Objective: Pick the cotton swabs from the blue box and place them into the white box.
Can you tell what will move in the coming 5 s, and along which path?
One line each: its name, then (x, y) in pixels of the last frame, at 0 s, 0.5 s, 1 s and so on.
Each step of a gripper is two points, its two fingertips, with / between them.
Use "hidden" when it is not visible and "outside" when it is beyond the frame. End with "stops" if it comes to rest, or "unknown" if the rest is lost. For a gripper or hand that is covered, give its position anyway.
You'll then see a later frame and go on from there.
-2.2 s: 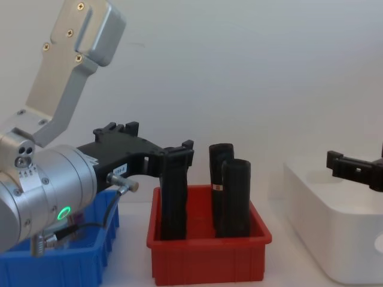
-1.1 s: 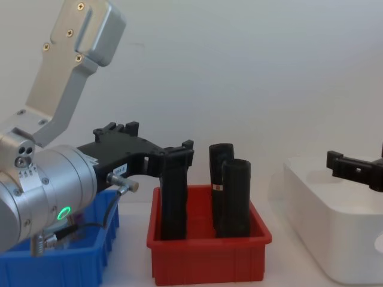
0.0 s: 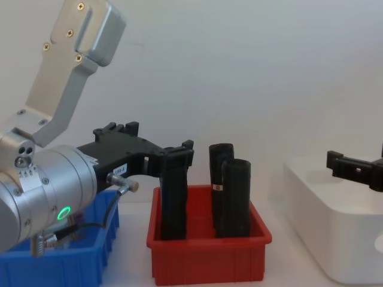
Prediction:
clear swab jar with light blue lid: (53, 242) (53, 242) (53, 242) (53, 242) (53, 242) (53, 242) (53, 242) (53, 242) (52, 241) (52, 240) (66, 204)
left gripper: (133, 130)/(189, 150) (133, 130)/(189, 150) (130, 129)/(186, 149) (102, 142)/(156, 158) (76, 157)/(128, 169) (55, 176)/(107, 184) (41, 193)/(91, 200) (31, 209)/(80, 214) (34, 216)/(73, 219) (39, 220)/(68, 222) (51, 180)/(83, 181)

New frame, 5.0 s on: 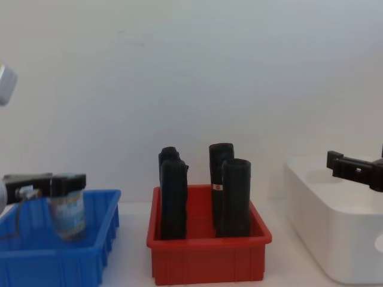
clear swab jar with light blue lid: (66, 204) (100, 167) (135, 142) (172, 126) (187, 120) (190, 118) (192, 117) stops
left gripper: (51, 180)/(83, 181) (85, 140)/(118, 144) (122, 112)/(155, 117) (160, 91)/(193, 97) (172, 83)/(209, 89) (175, 81)/(212, 88) (177, 80)/(214, 86) stops
right gripper: (332, 161)/(382, 151) (332, 161)/(382, 151) (332, 161)/(382, 151) (332, 161)/(382, 151) (331, 161)/(382, 151) (289, 156)/(341, 142) (247, 151)/(298, 134) (204, 150)/(254, 127) (179, 150)/(227, 124) (171, 148)/(219, 121) (170, 144)/(211, 125)

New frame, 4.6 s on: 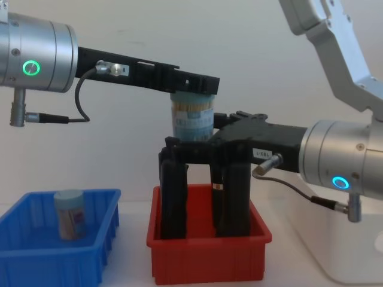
clear swab jar with light blue lid: (193, 117) (192, 117) (189, 115) (216, 109) (244, 103) (320, 99) (370, 111) (381, 132) (382, 221) (382, 243) (382, 243)
left gripper: (178, 79)/(215, 85) (178, 79)/(215, 85) (175, 78)/(218, 86) (172, 77)/(220, 86) (169, 76)/(221, 87) (169, 76)/(221, 87) (169, 76)/(221, 87) (169, 76)/(221, 87) (169, 76)/(221, 87) (169, 79)/(220, 91) (168, 83)/(218, 95)
right gripper: (170, 147)/(218, 121) (170, 143)/(209, 126) (168, 142)/(201, 126) (194, 136)/(227, 123) (221, 130)/(254, 120) (294, 124)/(330, 115) (345, 133)/(374, 126) (359, 153)/(382, 146) (351, 169)/(382, 161) (349, 164)/(382, 157) (348, 155)/(382, 148)

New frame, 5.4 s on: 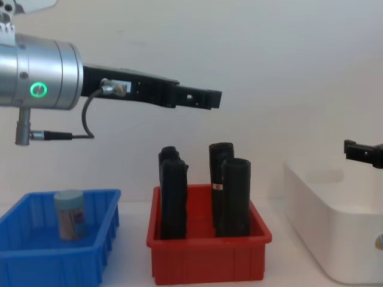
left gripper: (168, 87)/(217, 99) (158, 105)/(207, 122) (145, 120)/(197, 140) (137, 127)/(192, 147) (135, 129)/(190, 149) stops
right gripper: (348, 148)/(382, 142) (341, 155)/(382, 146) (334, 160)/(382, 150) (332, 161)/(382, 151) (332, 161)/(382, 151) (332, 161)/(382, 151) (330, 161)/(382, 150) (315, 166)/(367, 151) (284, 169)/(330, 154) (258, 170)/(299, 154) (242, 177)/(281, 160)

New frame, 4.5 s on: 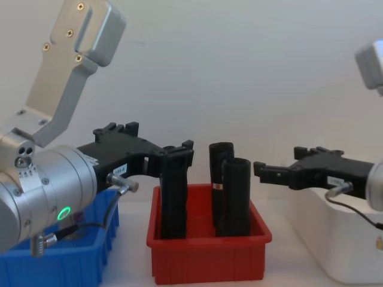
black roll of garbage bags: (235, 209) (235, 209) (235, 209) (233, 206) (230, 203) (235, 169) (262, 129) (305, 110) (354, 159) (378, 229) (381, 242)
right gripper: (258, 170)/(299, 154) (242, 177)/(281, 160) (227, 184)/(262, 166) (222, 183)/(251, 167) (220, 181)/(242, 167) (226, 147)/(247, 133) (253, 107)/(276, 94) (298, 85)/(322, 73) (333, 79)/(366, 66) (338, 78)/(381, 66) (340, 78)/(382, 68)

